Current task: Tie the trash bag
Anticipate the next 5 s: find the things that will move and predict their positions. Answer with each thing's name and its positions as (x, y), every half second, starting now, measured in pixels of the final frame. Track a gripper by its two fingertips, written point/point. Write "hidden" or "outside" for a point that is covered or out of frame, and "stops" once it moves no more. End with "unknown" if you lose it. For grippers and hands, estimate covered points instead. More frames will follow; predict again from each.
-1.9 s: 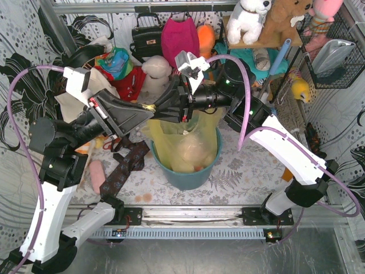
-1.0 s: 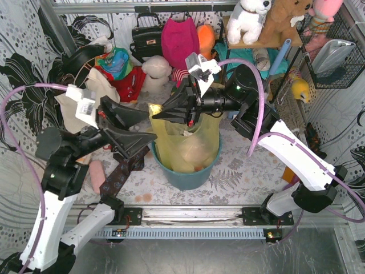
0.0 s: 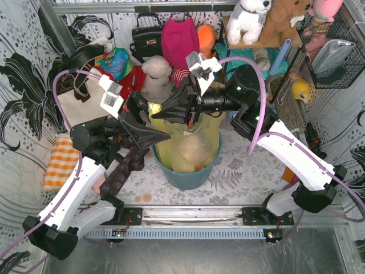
robot's left gripper: (174, 116)/(169, 134) (175, 134)/(174, 137) (175, 133)/(175, 133) (175, 133)/(175, 133) (175, 133)/(175, 133) (175, 133)/(175, 133) (175, 132)/(175, 132) (176, 129)/(176, 130) (157, 110)/(163, 126) (141, 80)/(149, 100) (163, 88)/(164, 104)
robot's right gripper: (152, 113)/(152, 113) (153, 111)/(153, 111) (159, 118)/(161, 96) (196, 106)/(210, 77) (199, 105)/(208, 91) (208, 95)/(211, 89) (205, 103)/(217, 85) (208, 97)/(208, 97) (206, 101)/(206, 101) (205, 102)/(205, 102) (202, 99)/(202, 99)

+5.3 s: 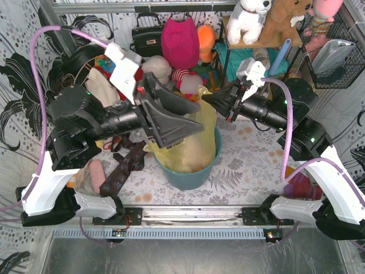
yellow trash bag: (182, 137) (182, 137) (182, 140) (182, 143) (182, 145) (183, 146) (183, 147) stops
robot's left gripper: (196, 103)/(200, 121) (195, 133)/(205, 148) (192, 121)/(208, 138) (201, 120)/(215, 142) (205, 132)/(210, 144) (209, 141)/(209, 141) (208, 143)/(208, 143) (198, 131)/(205, 154) (199, 133)/(203, 144) (197, 133)/(200, 139) (199, 133)/(201, 140)
robot's right gripper: (202, 95)/(202, 95) (206, 92)/(206, 92) (203, 106)/(203, 106) (198, 126)/(198, 126) (195, 131)/(195, 131) (197, 139)/(195, 122) (199, 136)/(199, 131) (199, 133)/(199, 133) (199, 137)/(199, 137) (201, 139)/(201, 139) (201, 139)/(201, 139)

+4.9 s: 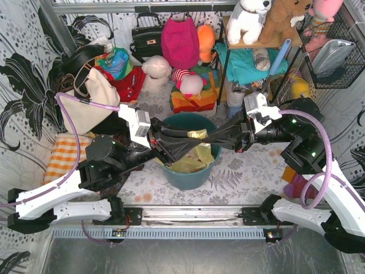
robot's left gripper: (199, 133)/(202, 140) (201, 136)/(201, 136) (206, 146)/(206, 146) (208, 158)/(208, 158) (212, 165)/(212, 165) (212, 166)/(212, 166) (211, 171)/(211, 171) (211, 177)/(211, 177) (211, 178)/(211, 178) (208, 172)/(208, 172) (192, 145)/(192, 145)
robot's right gripper: (201, 139)/(201, 139) (202, 141)/(201, 134) (201, 118)/(201, 100) (165, 114)/(164, 95) (155, 125)/(145, 103) (149, 128)/(138, 109) (155, 128)/(142, 107) (155, 136)/(140, 117) (146, 138)/(139, 130) (139, 129)/(139, 129) (159, 107)/(159, 107)

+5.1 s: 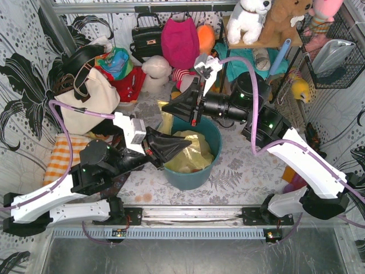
robot's left gripper: (191, 141)/(191, 141) (182, 128)/(182, 128) (177, 126)/(177, 126) (198, 131)/(198, 131) (179, 117)/(179, 117) (175, 117)/(175, 117) (170, 116)/(170, 116) stops
robot's right gripper: (163, 106)/(163, 106) (185, 110)/(185, 110) (194, 109)/(194, 109) (182, 101)/(182, 101) (188, 103)/(188, 103) (194, 110)/(194, 110) (195, 111)/(195, 111) (188, 129)/(188, 129) (184, 140)/(184, 140) (179, 145)/(179, 145) (177, 143)/(177, 143)

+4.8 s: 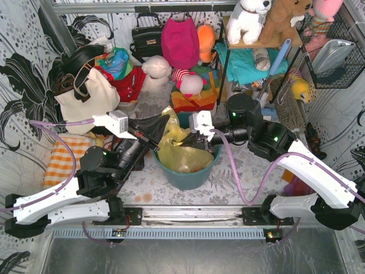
robot's left gripper: (169, 116)/(169, 116) (169, 116)/(169, 116) (167, 116)/(167, 116) (169, 117)/(169, 117) (172, 119)/(172, 119) (173, 119)/(173, 119) (173, 120)/(173, 120) (173, 121)/(173, 121) (176, 126)/(176, 126) (177, 130)/(177, 130) (148, 123)/(157, 129)
robot's right gripper: (179, 145)/(179, 145) (176, 136)/(176, 136) (179, 147)/(179, 147) (179, 148)/(179, 148) (180, 135)/(180, 135) (179, 124)/(179, 124) (173, 126)/(173, 126) (172, 122)/(172, 122) (165, 120)/(165, 120) (166, 114)/(166, 114) (167, 113)/(167, 113)

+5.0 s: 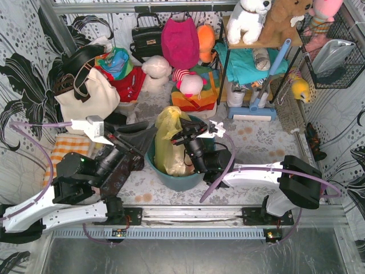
yellow trash bag: (176, 143) (173, 146) (173, 147) (173, 147) (173, 148) (172, 147) (172, 148) (171, 146) (169, 144) stops
robot's left gripper: (150, 124)/(159, 130) (139, 124)/(152, 128) (159, 135)/(169, 141) (136, 125)/(149, 129) (148, 120)/(163, 124) (150, 120)/(160, 123) (152, 126)/(160, 131) (160, 135)/(161, 136) (162, 143)/(162, 143) (162, 143)/(165, 147) (152, 130)/(159, 136)
robot's right gripper: (167, 113)/(167, 113) (160, 122)/(160, 122) (157, 127)/(157, 127) (158, 127)/(158, 127) (157, 129)/(157, 129) (157, 128)/(157, 128) (157, 127)/(157, 127) (157, 126)/(157, 126) (154, 124)/(154, 124) stops

